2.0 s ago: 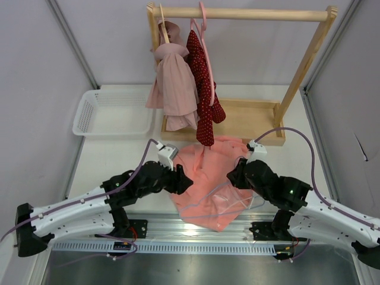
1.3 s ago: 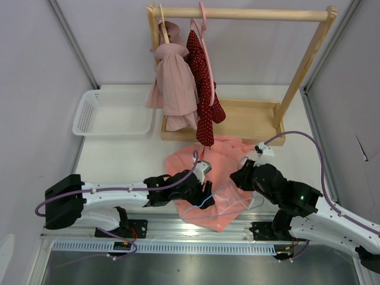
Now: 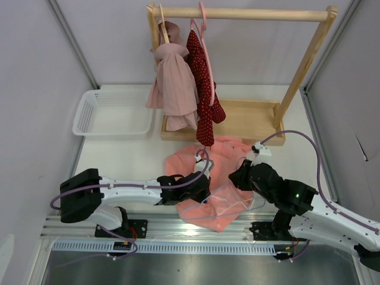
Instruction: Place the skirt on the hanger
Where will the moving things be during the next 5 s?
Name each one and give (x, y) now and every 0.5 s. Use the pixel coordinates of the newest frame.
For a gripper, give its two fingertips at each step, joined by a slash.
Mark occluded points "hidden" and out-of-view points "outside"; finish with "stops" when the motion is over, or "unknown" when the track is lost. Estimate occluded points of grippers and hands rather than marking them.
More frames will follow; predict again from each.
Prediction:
light blue hanger: (229, 196) (228, 192) (225, 183) (223, 185) (226, 184) (226, 182) (225, 183) (224, 183) (223, 186) stops
robot's left gripper: (209, 194)/(209, 194) (192, 190)/(192, 190) (179, 188)/(179, 188) (176, 184)/(176, 184) (178, 187)/(178, 187) (178, 189)/(178, 189) (179, 189)/(179, 189) (179, 188)/(179, 188) (180, 190)/(180, 190) (179, 190)/(182, 190) (173, 184)/(177, 184)
robot's right gripper: (231, 175)/(233, 175) (231, 172)/(233, 172) (232, 162)/(235, 162) (227, 166)/(229, 165) (235, 162)/(238, 163) (230, 163)/(237, 164) (224, 170)/(230, 170) (201, 196)/(205, 195) (190, 213)/(193, 212) stops

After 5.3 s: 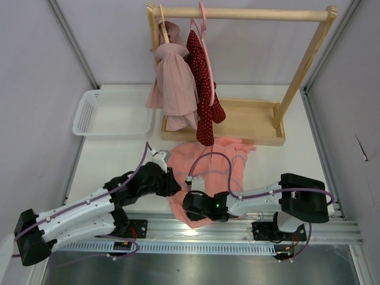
robot's left gripper: (176, 187)/(180, 188) (185, 197)/(188, 198) (183, 198)/(190, 198) (185, 198)/(189, 199) (187, 198)/(187, 198) (187, 194)/(187, 194) (183, 194)/(183, 194) (181, 191)/(181, 191) (180, 191)/(180, 191) (178, 200)/(182, 200) (178, 205)/(182, 204)

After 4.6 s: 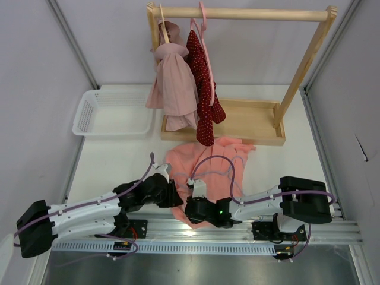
robot's left gripper: (178, 202)/(182, 202) (178, 205)/(182, 205) (182, 203)/(185, 203) (183, 197)/(183, 197) (185, 192)/(185, 192) stops
robot's right gripper: (188, 214)/(189, 213) (188, 214)/(189, 213) (188, 214)/(189, 213) (188, 213)/(190, 213) (189, 213)/(191, 212) (194, 202)/(198, 201) (190, 198)/(194, 198) (189, 198)/(193, 197) (187, 196)/(191, 196) stops

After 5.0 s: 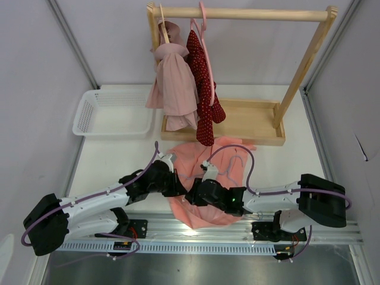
robot's left gripper: (186, 192)/(186, 192) (185, 192)/(185, 192) (182, 193)/(183, 193) (179, 191)/(182, 191) (181, 188)/(186, 191) (176, 188)/(182, 191) (177, 190)/(184, 194) stops
robot's right gripper: (186, 196)/(189, 196) (189, 194)/(189, 194) (187, 190)/(187, 190) (188, 190)/(188, 190) (184, 189)/(184, 189) stops

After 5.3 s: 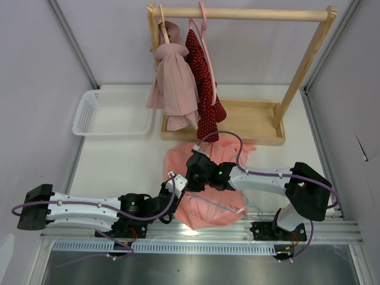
robot's left gripper: (178, 191)/(182, 195) (180, 192)/(180, 192) (180, 192)/(180, 192) (176, 192)/(176, 192) (172, 190)/(172, 190) (175, 187)/(175, 187) (179, 185)/(179, 185) (181, 185)/(181, 185) (181, 186)/(181, 186) (181, 184)/(181, 184) (178, 182)/(178, 182)
robot's right gripper: (182, 189)/(182, 189) (182, 189)/(182, 189) (181, 188)/(183, 188) (180, 184)/(186, 185) (184, 187)/(189, 187) (200, 182)/(206, 182) (218, 171)/(224, 172) (224, 170)/(231, 171) (222, 170)/(228, 171) (223, 168)/(225, 169) (228, 167)/(230, 168)

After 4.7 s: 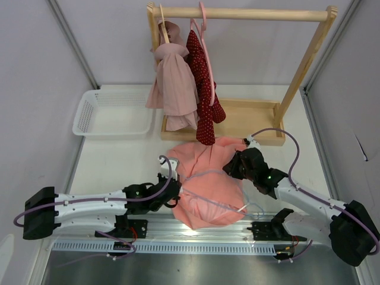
light blue hanger: (221, 188) (221, 188) (221, 189) (220, 190) (220, 191) (220, 192) (218, 191) (214, 191) (213, 191) stops
robot's left gripper: (180, 183)/(180, 183) (176, 181)/(176, 181) (172, 179)/(172, 179) (171, 178)/(171, 178) (172, 176)/(172, 176) (174, 175)/(174, 175) (181, 177)/(181, 177) (183, 178)/(183, 178) (184, 169)/(193, 172) (197, 178)/(205, 187) (200, 167)/(208, 180)
robot's right gripper: (225, 168)/(227, 168) (230, 168)/(232, 168) (230, 169)/(232, 170) (228, 171)/(231, 171) (228, 172)/(230, 173) (227, 173)/(229, 174) (222, 170)/(225, 171) (217, 169)/(219, 169) (213, 171)/(215, 171) (212, 172)/(214, 172) (212, 174)/(214, 174)

